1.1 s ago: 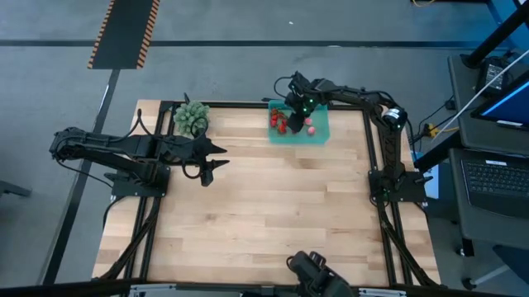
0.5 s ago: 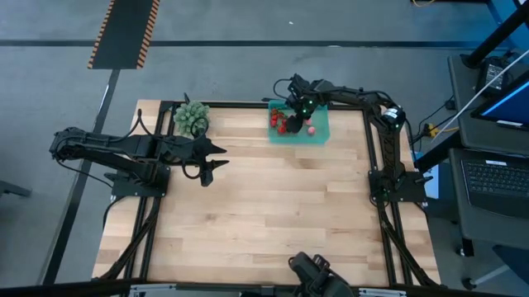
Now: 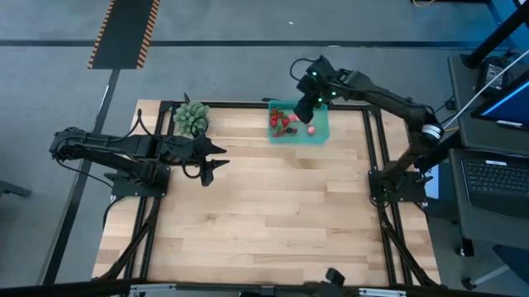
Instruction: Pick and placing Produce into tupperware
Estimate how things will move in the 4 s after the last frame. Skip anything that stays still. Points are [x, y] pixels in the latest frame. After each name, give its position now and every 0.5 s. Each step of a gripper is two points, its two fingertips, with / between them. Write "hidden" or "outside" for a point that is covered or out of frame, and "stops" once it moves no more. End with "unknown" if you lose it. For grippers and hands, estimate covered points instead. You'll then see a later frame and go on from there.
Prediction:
robot's left gripper: [227, 152]/[229, 161] [217, 157]/[217, 166] [201, 156]/[199, 165] [203, 160]/[201, 169] [207, 164]/[205, 173] [210, 167]/[208, 175] stops
robot's right gripper: [294, 111]/[299, 104] [305, 120]/[308, 110] [318, 144]/[319, 134] [328, 155]/[327, 144] [331, 157]/[332, 148] stops

